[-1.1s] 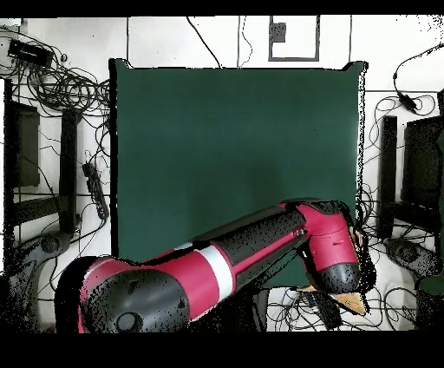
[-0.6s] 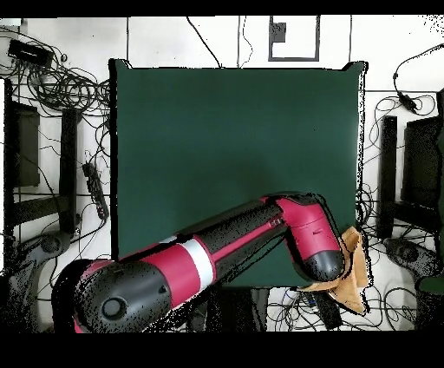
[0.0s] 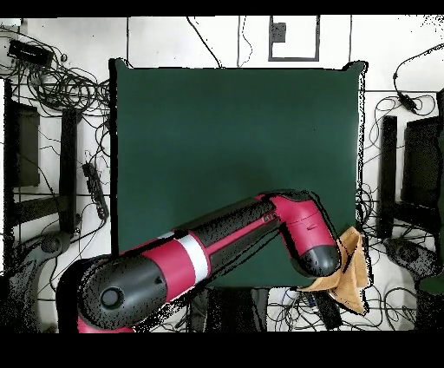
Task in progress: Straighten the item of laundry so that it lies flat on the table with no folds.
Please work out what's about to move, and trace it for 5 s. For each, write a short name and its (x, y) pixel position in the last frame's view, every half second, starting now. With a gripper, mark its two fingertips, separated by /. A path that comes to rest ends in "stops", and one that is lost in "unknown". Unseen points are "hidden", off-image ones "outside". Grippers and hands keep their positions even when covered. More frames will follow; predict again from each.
robot gripper: (301, 257)/(318, 257) (305, 255)/(321, 255) (307, 254)/(324, 254) (310, 254)/(326, 254) (317, 255)/(334, 255) (325, 256)/(342, 256) (329, 254)/(345, 254) (330, 244)/(347, 244) (332, 241)/(349, 241) (334, 243)/(350, 243) (339, 245)/(346, 245)

